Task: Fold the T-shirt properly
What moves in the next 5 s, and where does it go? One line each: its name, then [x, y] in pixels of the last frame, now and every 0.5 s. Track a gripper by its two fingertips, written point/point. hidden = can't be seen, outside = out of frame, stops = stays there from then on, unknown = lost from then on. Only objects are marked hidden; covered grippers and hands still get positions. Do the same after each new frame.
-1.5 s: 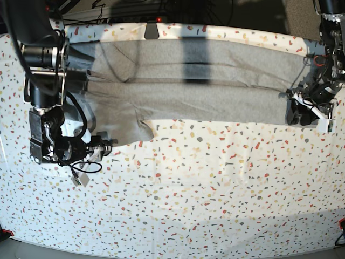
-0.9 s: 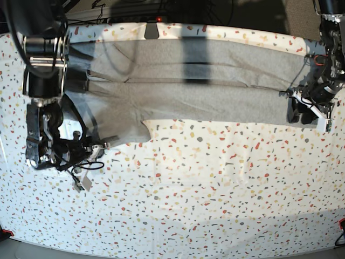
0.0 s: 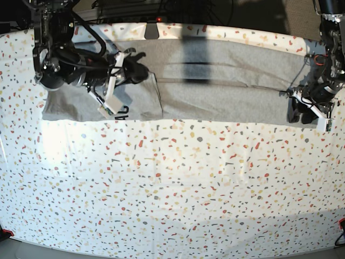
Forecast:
grey T-shirt: [175, 82] [176, 82] [176, 82] [176, 82] [176, 82] [176, 82] [177, 82] [190, 84] [212, 86] [192, 85] [181, 84]
robot's left gripper: [301, 121]/[289, 119] [301, 121]/[289, 119] [314, 115]/[302, 112] [311, 94]/[303, 94] [320, 97]/[312, 98] [310, 94]/[302, 95] [300, 96]/[299, 96] [322, 101]/[320, 101] [337, 104]/[336, 104] [285, 97]/[284, 97] [221, 93]/[218, 93]
robot's right gripper: [148, 82]/[147, 82] [159, 74]/[151, 85] [145, 99]/[134, 110] [134, 106]/[123, 116] [134, 106]/[123, 116] [134, 106]/[123, 116] [134, 105]/[123, 115] [138, 104]/[127, 114] [173, 103]/[162, 113] stops

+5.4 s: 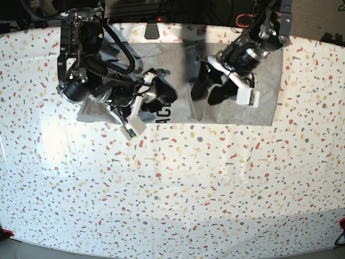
grey T-shirt: [180, 84] [180, 84] [180, 84] [180, 84] [183, 84] [191, 85] [198, 86] [207, 87] [211, 86] stops
robot's left gripper: [207, 102]/[193, 97] [228, 111]/[213, 105] [282, 114]/[267, 110] [281, 112]/[267, 109] [282, 111]/[267, 108] [283, 90]/[270, 87] [281, 87]/[268, 85] [273, 86]/[261, 84] [273, 86]/[261, 83] [286, 87]/[274, 84] [279, 94]/[265, 88]
robot's right gripper: [175, 103]/[163, 113] [120, 112]/[110, 119] [75, 97]/[66, 100] [93, 94]/[85, 96] [98, 99]/[97, 99] [84, 112]/[83, 112] [180, 107]/[179, 107] [246, 109]/[245, 110] [281, 86]/[274, 97] [290, 107]/[282, 122] [183, 141]/[172, 150]

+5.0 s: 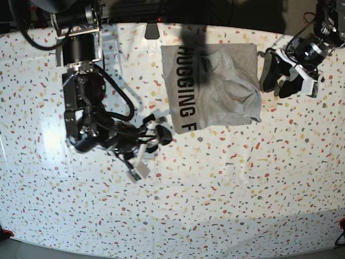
grey T-shirt: [211, 86] [211, 86] [212, 86] [213, 86] [214, 85] [214, 85] [215, 85] [238, 84] [238, 84] [233, 85] [211, 93]
robot's left gripper: [279, 94]/[265, 88] [250, 85]/[235, 76] [244, 65]/[229, 55] [251, 66]/[235, 60] [280, 77]/[264, 74] [269, 72]/[255, 67] [264, 74]/[263, 74] [295, 79]/[294, 79] [308, 91]/[302, 91] [293, 71]/[293, 71] [244, 107]/[244, 107]
robot's right gripper: [183, 141]/[172, 150] [146, 129]/[135, 137] [147, 131]/[136, 138] [147, 131]/[136, 138] [145, 131]/[134, 138] [146, 131]/[135, 138] [146, 131]/[135, 138] [146, 131]/[135, 138] [162, 141]/[161, 142] [192, 138]/[192, 139] [176, 140]/[176, 141]

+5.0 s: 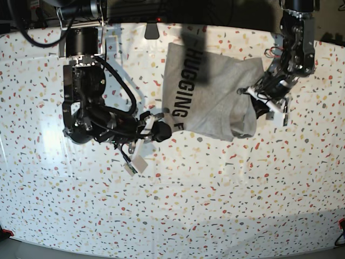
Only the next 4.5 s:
grey T-shirt: [211, 93] [197, 100] [199, 99] [206, 97] [210, 96] [216, 96] stops
robot's left gripper: [244, 107]/[244, 107] [242, 140]/[242, 140] [247, 76]/[246, 76] [247, 89]/[247, 89] [248, 113]/[248, 113] [244, 125]/[244, 125] [268, 127]/[268, 127] [291, 70]/[291, 70] [287, 8]/[287, 8] outside
robot's right gripper: [176, 140]/[176, 141] [174, 142]/[173, 142] [156, 139]/[156, 140] [169, 121]/[168, 121] [172, 86]/[172, 87] [200, 59]/[199, 59] [153, 85]/[153, 86] [116, 58]/[115, 58] outside outside

